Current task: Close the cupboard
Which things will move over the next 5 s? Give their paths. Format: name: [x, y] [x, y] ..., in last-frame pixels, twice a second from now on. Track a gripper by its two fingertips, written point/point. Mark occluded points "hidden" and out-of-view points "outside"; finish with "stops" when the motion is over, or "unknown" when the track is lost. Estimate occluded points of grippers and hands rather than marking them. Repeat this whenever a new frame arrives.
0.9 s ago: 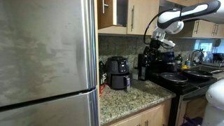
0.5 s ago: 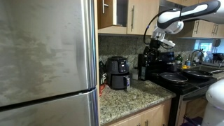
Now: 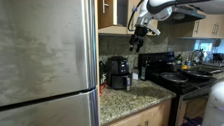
light wood cupboard door: [107, 13] [107, 13] [107, 13] [107, 13] [107, 13] [107, 13] [110, 14] [112, 14] stops
gripper: [137, 52]/[131, 51] [142, 20]/[141, 17] outside outside outside outside outside outside outside outside outside

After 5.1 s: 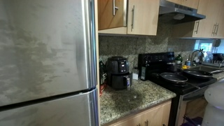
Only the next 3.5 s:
light wood cupboard door: [112, 14] [112, 14] [114, 14] [117, 15] [116, 16] [116, 16] [115, 16] [114, 16]
gripper: outside outside [130, 1]/outside [142, 0]/[132, 1] [164, 10]/[154, 10] [167, 12]/[157, 10] [166, 14]/[156, 12] [166, 13]/[156, 10]

